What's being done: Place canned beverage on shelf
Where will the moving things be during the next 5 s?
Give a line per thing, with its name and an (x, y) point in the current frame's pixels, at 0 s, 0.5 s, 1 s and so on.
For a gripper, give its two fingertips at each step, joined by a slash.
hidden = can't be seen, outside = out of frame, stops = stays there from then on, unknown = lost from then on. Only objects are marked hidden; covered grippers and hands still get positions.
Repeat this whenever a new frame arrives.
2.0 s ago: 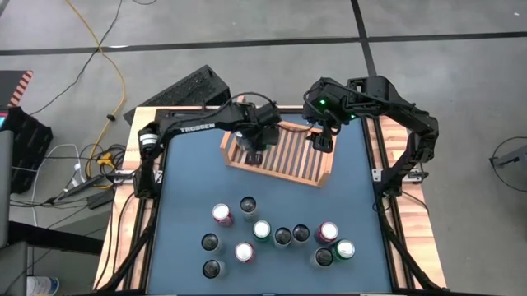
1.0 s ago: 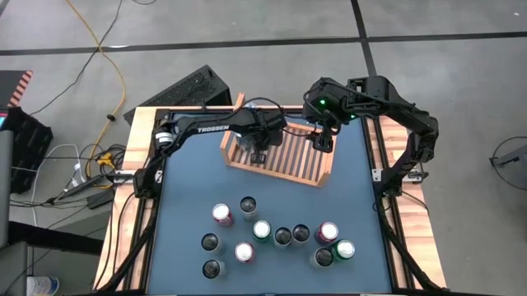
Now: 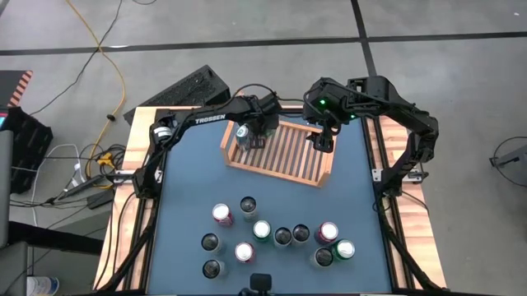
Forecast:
robot's left gripper: (263, 129)/(263, 129) (267, 125)/(267, 125) (258, 93)/(258, 93) (223, 69)/(223, 69) (214, 67)/(214, 67) stops
robot's right gripper: (307, 138)/(310, 117) (309, 136)/(311, 115) (309, 107)/(316, 93) (284, 121)/(285, 119) (275, 134)/(275, 134) (272, 136)/(272, 136) (270, 133)/(270, 133) (268, 130)/(268, 130) (269, 131)/(269, 131) (274, 131)/(274, 130) (275, 131)/(281, 124)

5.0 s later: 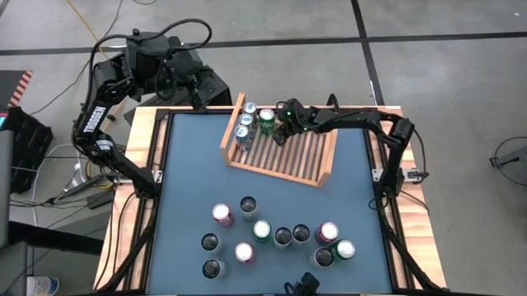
robot's right gripper: (275, 132)/(280, 126) (271, 127)/(278, 120) (268, 134)/(275, 127) (267, 130)/(274, 123) (267, 127)/(273, 118) (263, 127)/(270, 115) (261, 123)/(268, 112) stops

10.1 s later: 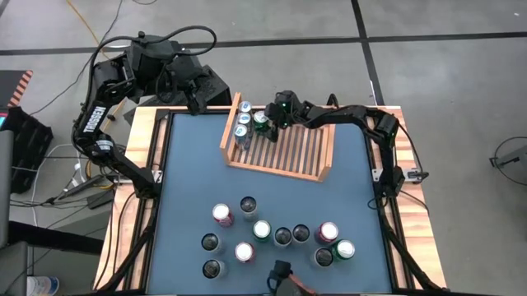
robot's left gripper: (210, 76)/(211, 77) (210, 76)/(211, 77) (210, 75)/(211, 76) (210, 75)/(211, 76) (210, 75)/(211, 76) (210, 75)/(211, 76) (210, 75)/(211, 76) (210, 76)/(211, 77) (210, 75)/(211, 77) (209, 76)/(212, 82) (225, 132)/(223, 140)
robot's right gripper: (257, 128)/(261, 116) (259, 125)/(263, 113) (257, 127)/(261, 113) (256, 121)/(259, 110) (255, 118)/(259, 107) (256, 117)/(259, 107) (255, 119)/(260, 105) (257, 119)/(262, 105) (261, 125)/(266, 111) (276, 131)/(280, 116) (297, 144)/(301, 127)

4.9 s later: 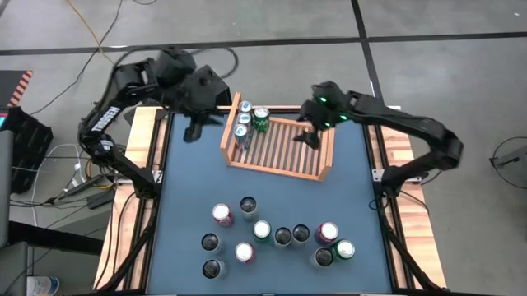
robot's left gripper: (225, 117)/(224, 124) (240, 148)/(230, 164) (255, 159)/(250, 176) (280, 216)/(273, 232) (269, 220)/(262, 235) (270, 216)/(265, 231) (271, 215)/(263, 235) (271, 221)/(265, 242) (270, 224)/(264, 245) (268, 225)/(264, 241) (265, 223)/(262, 233)
robot's right gripper: (292, 138)/(296, 122) (311, 159)/(318, 141) (323, 170)/(332, 153) (324, 178)/(331, 159) (325, 183)/(331, 162) stops

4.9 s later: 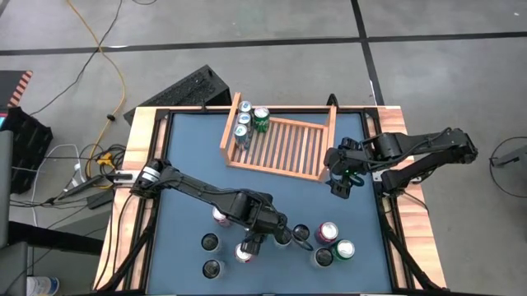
robot's left gripper: (266, 223)/(263, 234) (268, 223)/(263, 239) (263, 222)/(258, 242) (265, 219)/(263, 240) (264, 223)/(262, 244) (262, 223)/(260, 244) (259, 225)/(258, 244) (259, 228)/(258, 243) (262, 222)/(261, 238) (273, 211)/(272, 226) (276, 183)/(274, 197)

